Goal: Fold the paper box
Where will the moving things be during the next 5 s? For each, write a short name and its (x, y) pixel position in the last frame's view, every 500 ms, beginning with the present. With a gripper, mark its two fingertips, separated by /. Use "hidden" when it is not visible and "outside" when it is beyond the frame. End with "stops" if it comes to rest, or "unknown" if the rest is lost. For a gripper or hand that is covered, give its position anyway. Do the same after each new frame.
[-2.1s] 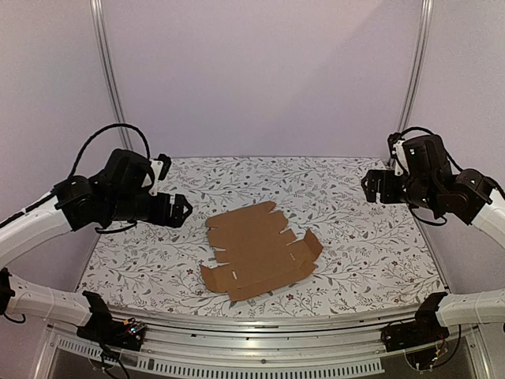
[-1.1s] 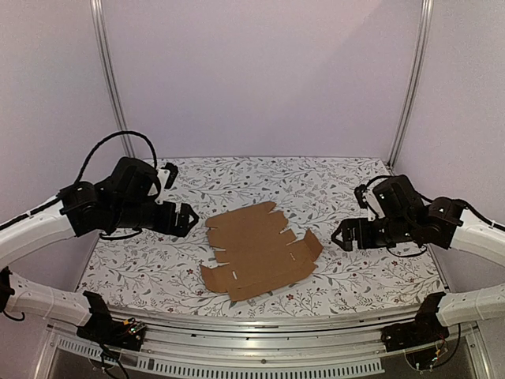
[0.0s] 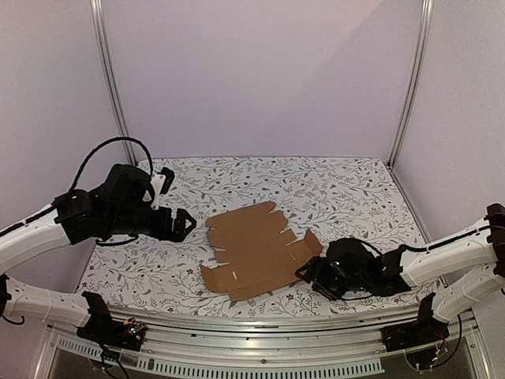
brown cardboard box blank: (257, 251) (257, 251) (257, 250) (256, 247) (255, 226) (249, 217) (249, 223) (259, 250) (257, 258) stops
robot's left gripper: (166, 218)/(195, 224) (163, 218)/(193, 224) (163, 218)/(193, 224) (163, 218)/(193, 225) (159, 205)/(189, 212) (147, 189)/(179, 197) (154, 169)/(183, 182) (198, 170)/(215, 196) (232, 180)/(248, 218) (239, 181)/(247, 200) (238, 182)/(245, 197)
robot's right gripper: (296, 273)/(312, 285) (286, 274)/(297, 285) (287, 276)/(291, 281) (289, 273)/(289, 273) (287, 238)/(287, 238) (287, 197)/(287, 197) (296, 202)/(296, 202) (298, 221)/(298, 221) (296, 225)/(296, 225) (298, 228)/(298, 228) (300, 227)/(300, 227)

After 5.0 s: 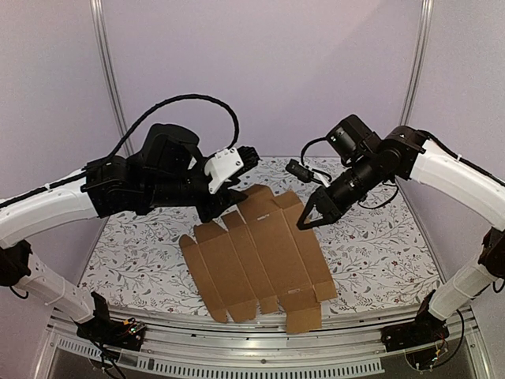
brown cardboard box blank: (259, 257) (258, 257) (258, 256) (258, 254) (259, 246) (259, 245) (258, 249) (263, 252) (271, 256) (268, 265) (267, 277)
robot's left gripper: (238, 183)/(245, 197) (242, 189)/(245, 195) (241, 199)/(241, 199) (213, 201)/(214, 201) (201, 200)/(202, 200) (196, 203)/(196, 203) (195, 206)/(195, 206) (182, 202)/(193, 208) (170, 205)/(188, 213) (186, 220)/(203, 227) (196, 211)/(210, 214)
robot's right gripper: (300, 227)/(300, 227) (298, 227)/(298, 227) (296, 225)/(300, 222) (301, 229)/(307, 221) (291, 216)/(295, 207) (288, 206)/(289, 203) (287, 206)/(287, 206) (288, 209)/(288, 208) (284, 212)/(284, 212) (276, 228)/(276, 228) (274, 237)/(274, 237)

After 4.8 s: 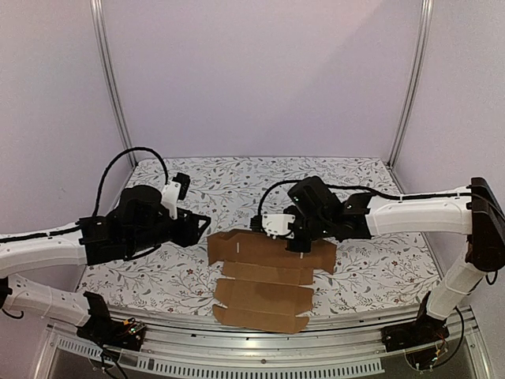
brown cardboard box blank: (268, 275) (266, 279) (263, 273) (262, 270) (261, 268) stops
robot's left gripper: (191, 214)/(209, 220) (207, 214)/(211, 214) (218, 219)/(218, 219) (225, 226)/(225, 226) (231, 228)/(231, 228) (238, 225)/(238, 225) (225, 232)/(225, 232) (213, 243)/(213, 243) (212, 238)/(212, 238) (215, 243)/(215, 243) (219, 247)/(219, 247)

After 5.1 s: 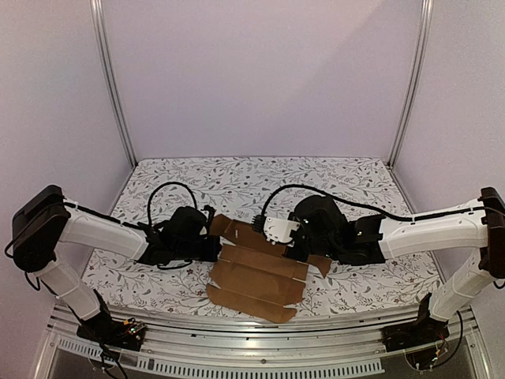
brown cardboard box blank: (264, 266) (264, 269) (265, 271) (264, 272) (264, 272) (264, 281) (263, 280) (262, 279) (262, 279) (263, 279) (261, 287)
robot's left gripper: (220, 247)/(221, 247) (230, 252)/(230, 252) (237, 256)/(237, 256) (237, 256)/(237, 256) (222, 238)/(222, 238) (187, 229)/(187, 229) (200, 243)/(200, 243) (215, 241)/(215, 241) (214, 248)/(215, 248) (213, 250)/(216, 251) (211, 256)/(215, 257)
robot's right gripper: (276, 231)/(276, 231) (277, 232)/(277, 232) (279, 233)/(279, 233) (279, 234)/(279, 233) (279, 233)/(279, 233) (276, 243)/(276, 243) (270, 246)/(270, 245) (268, 241)/(268, 241) (268, 243)/(268, 243) (268, 243)/(268, 243) (266, 250)/(266, 250)

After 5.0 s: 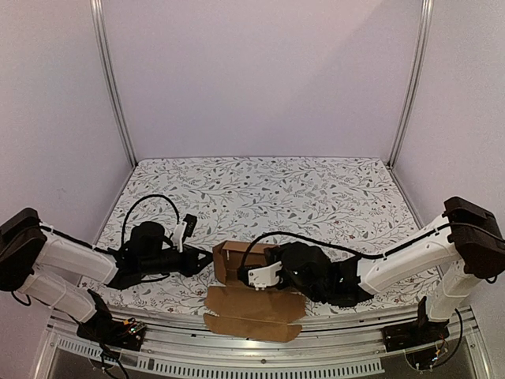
brown cardboard box blank: (261, 287) (262, 287) (256, 282) (255, 275) (253, 276) (251, 283) (250, 293) stops
robot's left gripper: (211, 256)/(215, 257) (209, 258)/(213, 260) (205, 255)/(210, 257) (201, 252)/(208, 255) (202, 255)/(208, 258) (195, 249)/(201, 251) (192, 251)/(197, 253) (186, 258)/(191, 259) (183, 266)/(188, 266) (195, 263)/(195, 263) (198, 258)/(198, 258)
robot's right gripper: (266, 250)/(266, 250) (263, 251)/(263, 251) (257, 249)/(257, 248) (256, 241)/(256, 241) (254, 242)/(254, 242) (253, 252)/(253, 252) (251, 267)/(251, 267) (252, 270)/(252, 269) stops

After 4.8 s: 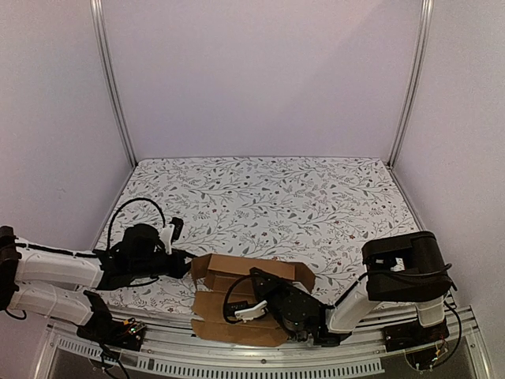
robot's left gripper: (198, 259)/(198, 259) (198, 257)/(199, 257) (201, 255)/(202, 256) (201, 256)/(202, 257) (201, 263)/(203, 263) (201, 272)/(202, 272) (204, 277)/(205, 277) (205, 282)/(207, 282) (204, 277)/(210, 278) (203, 275)/(214, 278) (205, 272)/(217, 276)

